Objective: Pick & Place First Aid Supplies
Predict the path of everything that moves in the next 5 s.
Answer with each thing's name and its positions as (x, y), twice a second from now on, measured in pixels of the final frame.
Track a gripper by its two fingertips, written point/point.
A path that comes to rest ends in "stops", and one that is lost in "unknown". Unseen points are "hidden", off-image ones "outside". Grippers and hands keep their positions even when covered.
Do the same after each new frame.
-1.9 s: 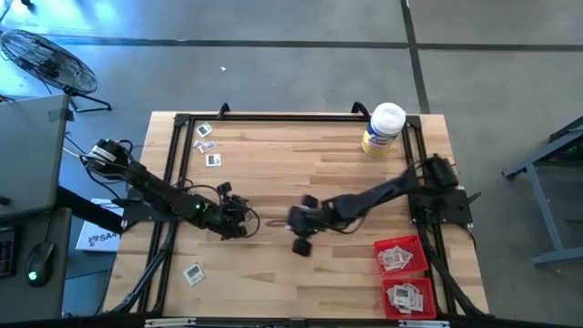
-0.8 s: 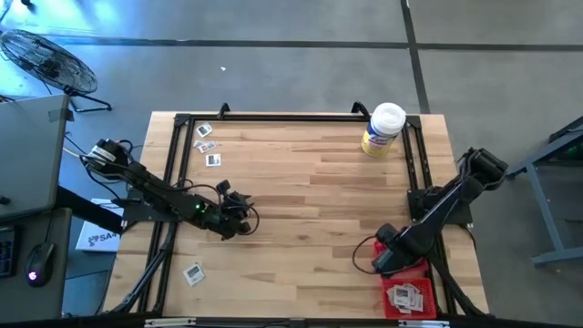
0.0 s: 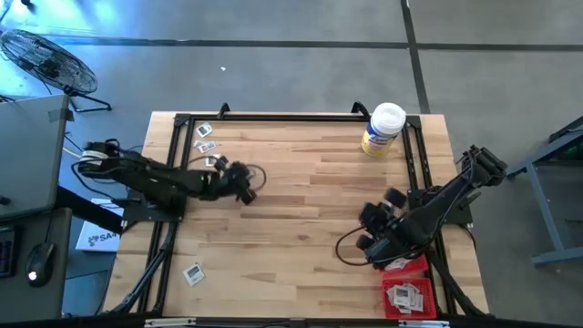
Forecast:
robot's left gripper: (248, 170)/(252, 175) (220, 149)/(226, 151) (200, 145)/(206, 144) (195, 148)/(201, 146) (198, 150)/(204, 148) (206, 152)/(207, 151) (224, 149)/(225, 149) (226, 148)/(226, 148) (224, 152)/(229, 152) (225, 154)/(228, 154) (228, 154)/(228, 154)
robot's right gripper: (369, 216)/(372, 211) (331, 182)/(335, 177) (302, 191)/(306, 182) stops

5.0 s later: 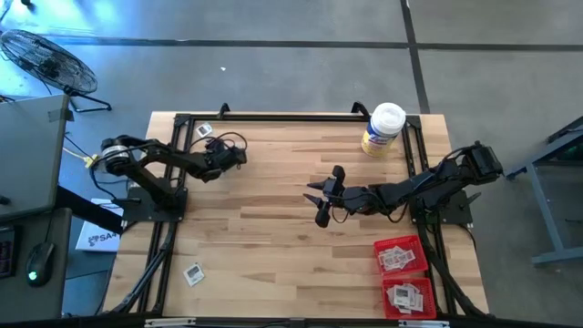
robot's left gripper: (228, 154)/(228, 154) (242, 159)/(242, 159) (244, 156)/(249, 156) (245, 158)/(251, 159) (251, 158)/(256, 159) (250, 160)/(253, 160) (256, 163)/(256, 163) (275, 174)/(275, 174) (284, 180)/(284, 180) stops
robot's right gripper: (303, 193)/(306, 185) (303, 193)/(307, 185) (303, 192)/(307, 183) (303, 193)/(306, 184) (303, 193)/(306, 185) (303, 193)/(306, 185) (302, 194)/(306, 186) (295, 199)/(300, 191) (288, 191)/(291, 188) (284, 190)/(286, 187) (286, 186)/(286, 186)

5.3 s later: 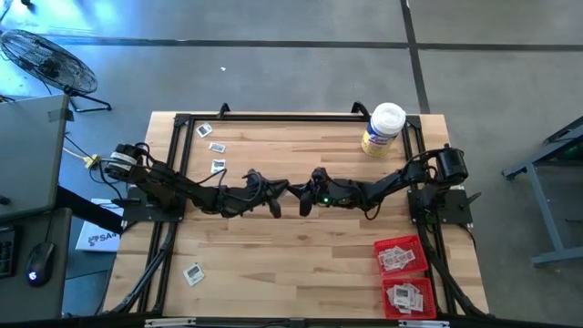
small white wipe packet: (284, 193) (289, 198) hidden hidden (401, 253) stops
robot's left gripper: (289, 181)/(289, 182) (263, 171)/(269, 179) (244, 168)/(252, 175) (247, 168)/(255, 174) (250, 169)/(258, 176) (224, 147)/(234, 149) (215, 145)/(225, 145) (218, 145)/(228, 145) (219, 149)/(225, 150) (224, 151)/(224, 151) (257, 163)/(257, 163)
robot's right gripper: (286, 186)/(286, 186) (297, 199)/(297, 199) (370, 234)/(370, 234) (398, 252)/(398, 252) (411, 254)/(412, 249) (344, 211)/(345, 207) (314, 205)/(315, 201) (315, 202)/(316, 198) (315, 202)/(316, 198) (315, 203)/(315, 199) (313, 211)/(314, 206)

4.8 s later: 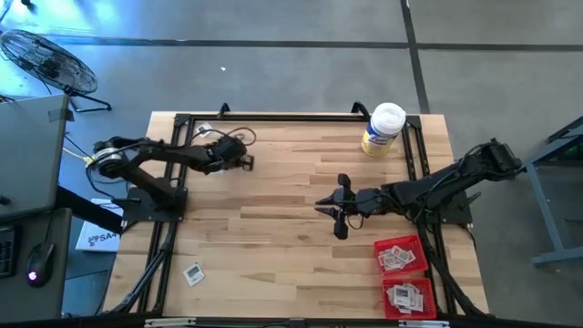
small white wipe packet: hidden (278, 195) (285, 218) hidden hidden hidden hidden hidden (400, 250) stops
robot's left gripper: (238, 156)/(238, 156) (276, 198)/(276, 198) (278, 220)/(278, 220) (278, 216)/(278, 216) (265, 197)/(265, 206) (254, 195)/(257, 204) (254, 196)/(256, 205) (253, 195)/(256, 204) (224, 167)/(231, 171) (219, 165)/(227, 168) (220, 168)/(226, 170)
robot's right gripper: (314, 208)/(315, 204) (302, 220)/(302, 211) (281, 221)/(281, 213) (282, 219)/(282, 218) (295, 233)/(295, 233) (390, 249)/(390, 249) (401, 261)/(401, 260) (409, 257)/(413, 250) (356, 235)/(359, 226) (329, 238)/(329, 228) (327, 232)/(328, 223)

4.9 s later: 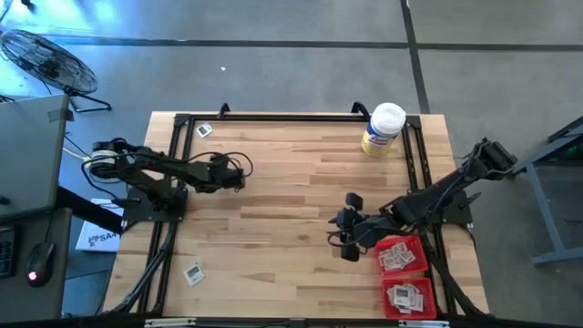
square white packet with dark label: hidden hidden (241, 171) (269, 201) (271, 216) (283, 222) (291, 227) hidden (405, 295) stops
robot's left gripper: (220, 167)/(226, 170) (220, 170)/(221, 170) (241, 176)/(241, 176) (266, 205)/(266, 205) (266, 214)/(266, 214) (267, 216)/(266, 216) (255, 214)/(252, 224) stops
robot's right gripper: (328, 233)/(329, 223) (326, 234)/(327, 225) (308, 224)/(308, 213) (276, 217)/(276, 201) (275, 223)/(274, 213) (274, 218)/(274, 217) (306, 231)/(306, 230) (390, 262)/(390, 262) (410, 297)/(410, 297) (411, 297)/(413, 293) (392, 277)/(394, 274)

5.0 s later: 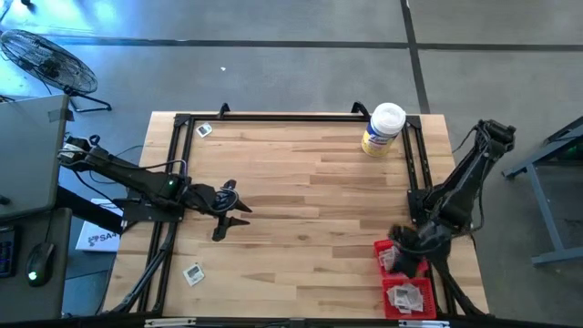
square white packet with dark label: (204, 129) (204, 129) (204, 129) hidden hidden hidden (204, 129) (204, 129) (211, 134) (219, 140) (228, 146)
robot's left gripper: (252, 211)/(250, 222) (251, 202)/(251, 213) (236, 167)/(242, 175) (219, 135)/(227, 139) (210, 126)/(219, 128) (210, 118)/(217, 119) (210, 128)/(217, 129) (204, 126)/(211, 125) (209, 130)/(214, 129) (219, 135)/(225, 135) (241, 146)/(246, 148)
robot's right gripper: (392, 277)/(394, 274) (344, 223)/(343, 216) (340, 215)/(340, 208) stops

